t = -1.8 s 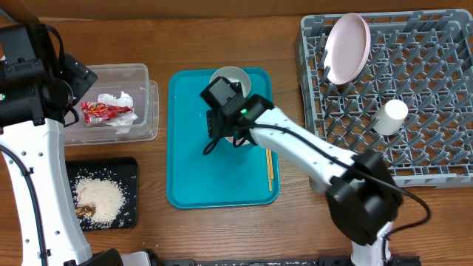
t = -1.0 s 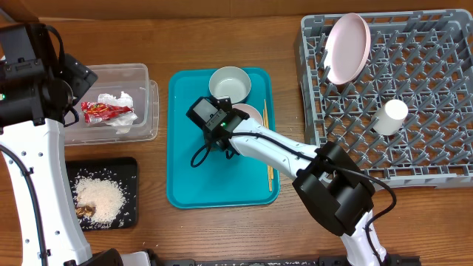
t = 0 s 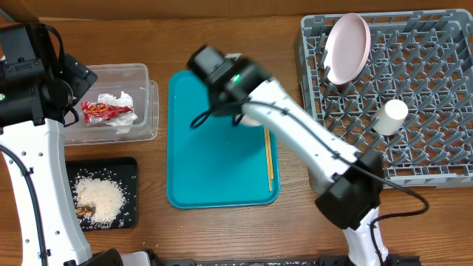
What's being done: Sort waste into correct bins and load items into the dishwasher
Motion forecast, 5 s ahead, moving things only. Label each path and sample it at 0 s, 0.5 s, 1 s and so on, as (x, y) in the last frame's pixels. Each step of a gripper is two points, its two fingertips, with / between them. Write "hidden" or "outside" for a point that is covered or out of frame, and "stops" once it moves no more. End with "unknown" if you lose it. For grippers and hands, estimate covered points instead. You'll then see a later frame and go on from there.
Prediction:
pink bowl: (250, 106) (325, 96) (400, 86) (445, 84) (444, 94) (443, 104) (442, 117) (442, 123) (442, 124) (443, 126) (443, 128)
robot's right gripper: (235, 102)/(235, 102) (384, 43)/(384, 43) outside (440, 75)/(440, 75) (439, 86)/(439, 87) (457, 98)/(456, 103) outside outside (449, 112)/(449, 112) (467, 139)/(467, 139) (424, 60)/(437, 83)

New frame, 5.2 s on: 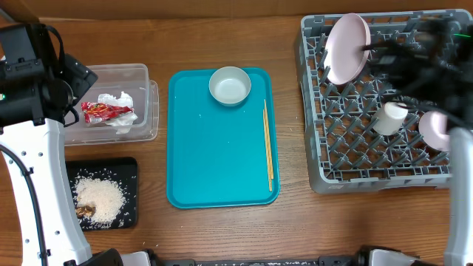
grey bowl: (230, 86) (230, 86) (230, 86) hidden hidden hidden (238, 116) (238, 116) (239, 117) (239, 113) (266, 84)
robot's right gripper: (346, 53)/(373, 64) (242, 90)/(276, 81) (210, 67)/(241, 55) (202, 102)/(225, 91) (214, 111)/(233, 100) (221, 132)/(239, 121) (207, 141)/(228, 123) (216, 126)/(229, 116) (221, 136)/(231, 128) (225, 129)/(226, 129) (222, 84)/(223, 84)

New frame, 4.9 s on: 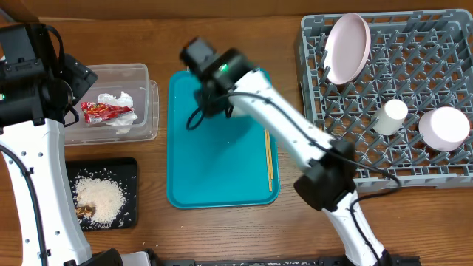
grey bowl: (239, 96) (371, 37) (422, 18) (406, 35) (401, 47) (406, 55) (410, 67) (412, 77) stops
robot's right gripper: (218, 102)/(218, 102) outside (436, 1)/(436, 1) (407, 21)/(407, 21) (402, 38)/(402, 38) (425, 52)/(425, 54) (464, 59)/(471, 75) (440, 56)/(440, 56) (386, 25)/(412, 46) (275, 93)/(310, 95) (249, 132)/(270, 132)

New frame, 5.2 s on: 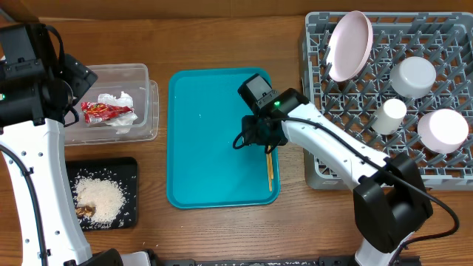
wooden chopstick: (267, 150) (267, 150) (266, 150) (262, 149) (263, 145) (314, 99) (328, 78) hidden hidden hidden hidden
robot's right gripper: (248, 138)/(268, 138) (248, 146)/(267, 146) (249, 147)/(268, 146) (254, 148)/(263, 147) (257, 146)/(257, 146) (309, 86)/(309, 86) (335, 65)/(338, 65) (325, 75)/(335, 76) (272, 95)/(289, 94) (250, 108)/(272, 107) (253, 125)/(273, 124)

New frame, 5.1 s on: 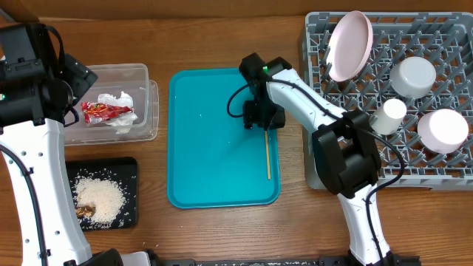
robot's right gripper: (252, 129)/(271, 128) (256, 133)/(257, 133) (266, 106)/(267, 106) (335, 53)/(335, 53) (326, 68)/(332, 69) (331, 81)/(339, 82) (343, 94)/(354, 96) (324, 153)/(365, 161) (316, 182)/(354, 193) (330, 201)/(368, 207) (326, 175)/(363, 171)

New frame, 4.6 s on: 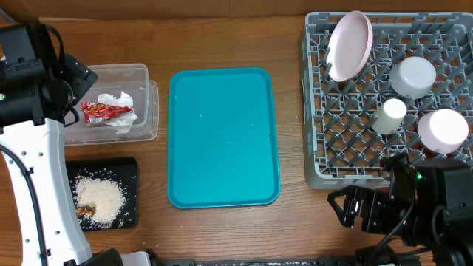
robot's left gripper: (49, 113)/(79, 77) (49, 113)/(79, 77) (49, 113)/(79, 77) (49, 113)/(79, 77) (49, 113)/(79, 77) (49, 113)/(79, 77) (49, 113)/(79, 77) (49, 113)/(79, 77) (49, 113)/(79, 77) (56, 135)/(88, 100) (78, 151)/(111, 123)
robot's right gripper: (330, 199)/(367, 203) (326, 176)/(363, 168) (319, 171)/(353, 154) (310, 170)/(342, 149) (312, 166)/(344, 147) (329, 152)/(365, 143) (343, 149)/(381, 148) (347, 148)/(385, 148) stops

